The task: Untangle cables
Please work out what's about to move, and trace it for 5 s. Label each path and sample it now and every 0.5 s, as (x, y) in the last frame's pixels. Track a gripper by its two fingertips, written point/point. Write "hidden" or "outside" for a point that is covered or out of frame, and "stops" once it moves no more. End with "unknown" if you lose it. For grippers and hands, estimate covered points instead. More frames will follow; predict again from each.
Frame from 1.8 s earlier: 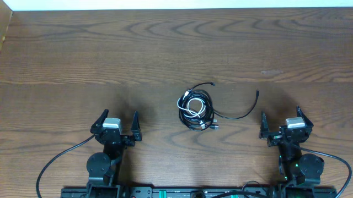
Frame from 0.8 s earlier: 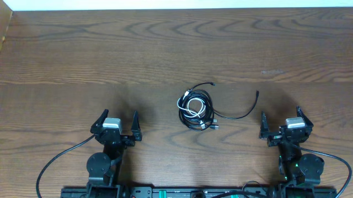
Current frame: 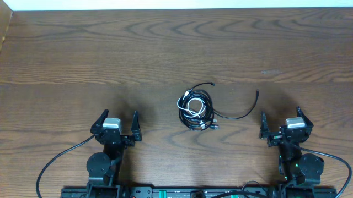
white cable: (192, 108) (192, 108) (192, 108) (192, 108) (192, 108) (192, 108) (192, 108) (198, 101) (212, 84) (216, 87) (211, 84)
long black cable: (204, 110) (204, 110) (204, 110) (204, 110) (204, 110) (204, 110) (203, 110) (206, 103) (218, 83) (223, 86) (226, 80)
short black cable: (196, 108) (196, 108) (196, 108) (196, 108) (196, 108) (196, 108) (196, 108) (199, 101) (211, 82) (214, 85) (201, 82)
robot's left gripper: (108, 110)/(136, 113) (108, 110)/(136, 113) (112, 116)/(138, 117) (119, 104)/(145, 105) (135, 92)/(159, 91) (163, 100)/(186, 101) (174, 103)/(187, 105) (181, 105)/(182, 105) (204, 75)/(205, 75) (217, 73)/(217, 74) (164, 88)/(166, 88)
robot's right gripper: (263, 112)/(295, 107) (263, 111)/(295, 108) (262, 112)/(292, 110) (262, 104)/(291, 103) (259, 96)/(287, 93) (259, 95)/(287, 92) (259, 94)/(288, 91) (259, 93)/(288, 90) (234, 83)/(249, 72) (231, 78)/(233, 77) (283, 81)/(283, 81)

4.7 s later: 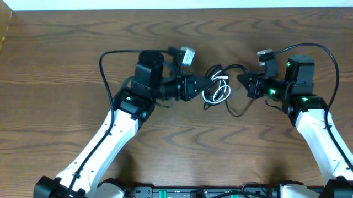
white cable: (217, 89) (207, 82) (195, 90) (204, 90) (216, 87) (217, 93) (220, 103) (231, 111) (244, 111) (206, 95) (203, 93)
long black cable: (225, 87) (226, 76) (213, 81) (217, 82) (225, 82) (223, 89) (225, 103) (238, 117) (242, 115) (214, 99) (212, 97)
short black cable: (216, 86) (193, 80) (186, 86) (196, 84) (208, 80) (211, 88) (218, 102) (229, 110) (236, 105) (203, 90) (200, 89)
robot's left gripper: (211, 80)/(212, 80) (152, 81)/(153, 81) (142, 71)/(142, 71) (194, 71)/(194, 71) (202, 73)/(203, 74) (189, 84)/(189, 85) (203, 69)/(204, 70) (223, 73)/(233, 77) (191, 74)/(206, 72) (183, 92)/(197, 91) (178, 96)/(193, 95)
robot's right gripper: (239, 76)/(239, 76) (303, 72)/(303, 72) (309, 65)/(317, 68) (253, 74)/(273, 71) (226, 80)/(241, 79) (241, 55)/(241, 55) (232, 90)/(232, 90) (237, 96)/(237, 96) (243, 97)/(243, 97) (219, 79)/(229, 77) (236, 80)/(252, 81)

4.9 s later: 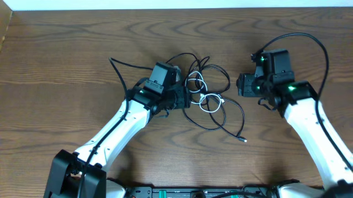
white cable: (203, 93) (203, 93) (205, 93) (213, 93) (219, 115) (222, 138) (223, 143) (223, 144) (221, 142) (216, 132) (212, 112)
long black cable: (212, 97) (212, 97) (214, 96) (224, 92) (228, 113) (229, 138) (229, 144) (227, 144) (224, 141) (219, 132) (214, 112)
short black cable: (200, 89) (200, 89) (202, 88) (209, 88) (203, 108) (197, 130) (197, 137) (196, 137) (194, 131) (191, 115) (198, 101)
robot's left gripper: (176, 98)/(191, 98) (179, 98)/(194, 97) (179, 98)/(194, 97) (179, 98)/(194, 97) (163, 72)/(178, 72) (163, 74)/(178, 73) (162, 77)/(177, 76) (162, 78)/(177, 76) (162, 78)/(177, 76) (164, 78)/(179, 77) (175, 87)/(195, 86)
robot's right gripper: (238, 81)/(254, 82) (226, 83)/(238, 87) (219, 88)/(227, 96) (220, 72)/(220, 72) (227, 84)/(227, 84) (221, 115)/(235, 105) (231, 108)/(238, 106) (208, 130)/(217, 126) (214, 133)/(220, 128) (221, 106)/(221, 106) (218, 88)/(218, 88)

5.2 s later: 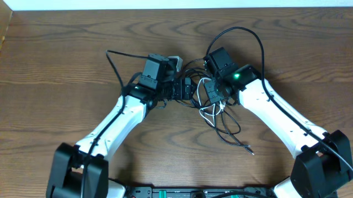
white cable: (210, 104) (210, 105) (210, 106) (226, 100) (243, 96) (196, 87) (185, 85) (199, 86) (194, 87) stops
long black cable: (212, 104) (211, 105) (210, 105) (198, 97) (185, 91) (163, 85) (179, 79) (194, 82) (189, 93) (182, 95) (179, 95)
short black cable: (201, 95) (198, 95) (198, 96) (165, 79) (131, 62) (122, 64) (159, 55) (178, 58) (170, 79) (159, 85) (156, 85)
robot's left gripper: (176, 84)/(196, 87) (169, 73)/(190, 79) (178, 86)/(179, 86) (163, 84)/(163, 84) (98, 58)/(98, 57) (91, 50)/(92, 50) (164, 26)/(164, 26) (166, 43)/(166, 43) (154, 81)/(155, 81) (126, 89)/(127, 89) (125, 89)/(126, 89)
robot's right gripper: (217, 89)/(217, 89) (216, 91)/(216, 91) (218, 90)/(218, 90) (264, 90)/(264, 90) (306, 99)/(306, 99) (304, 85)/(304, 85) (238, 72)/(251, 71) (208, 76)/(225, 69) (201, 77)/(217, 69) (204, 82)/(215, 77) (206, 84)/(206, 84)

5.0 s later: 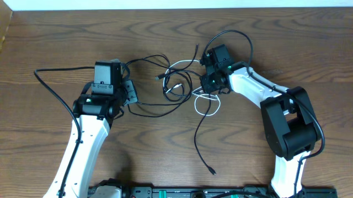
white cable: (192, 88) (227, 91) (205, 94) (205, 95) (205, 95) (205, 95) (239, 77) (295, 61) (317, 77) (331, 86) (339, 90)
long black cable: (179, 95) (196, 83) (185, 91) (186, 92) (186, 92) (186, 92) (198, 83) (221, 76) (221, 88) (212, 99) (211, 97)
short black cable: (156, 85) (163, 82) (156, 97) (157, 98) (157, 98) (157, 98) (158, 91) (161, 92) (162, 96) (164, 102) (164, 102)
robot's left gripper: (125, 89)/(126, 89) (122, 89)/(123, 89) (109, 88)/(110, 88) (114, 87)/(115, 87) stops
robot's right gripper: (206, 84)/(206, 84) (270, 51)/(270, 51) outside (249, 53)/(255, 52) (207, 71)/(219, 66) (215, 79)/(215, 79) (290, 14)/(290, 14) outside outside outside outside

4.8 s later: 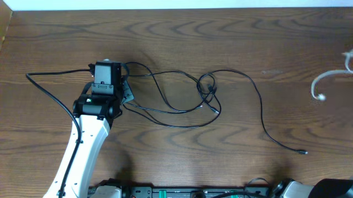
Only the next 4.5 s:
white cable: (335, 75) (344, 113) (339, 99) (338, 99) (336, 98) (336, 98) stops
long black cable: (211, 97) (211, 97) (211, 97) (213, 96) (216, 96) (216, 95) (215, 92) (209, 75) (215, 74) (229, 82)
short black cable: (164, 102) (164, 102) (164, 102) (175, 102) (186, 101) (190, 101) (188, 100) (183, 99) (175, 96) (167, 93)
robot's left gripper: (116, 89)/(117, 89) (116, 89)/(117, 89) (116, 89)/(117, 89) (116, 89)/(117, 89) (165, 79)/(165, 79) (164, 82)/(164, 83) (162, 82)/(163, 82) (157, 83)/(158, 83) (126, 83)/(127, 83) (114, 71)/(118, 69)
robot's right gripper: outside outside outside outside (234, 50)/(250, 48) (205, 73)/(217, 74) (199, 81)/(210, 83) (195, 76)/(195, 76) (261, 8)/(261, 8) (283, 55)/(283, 55)

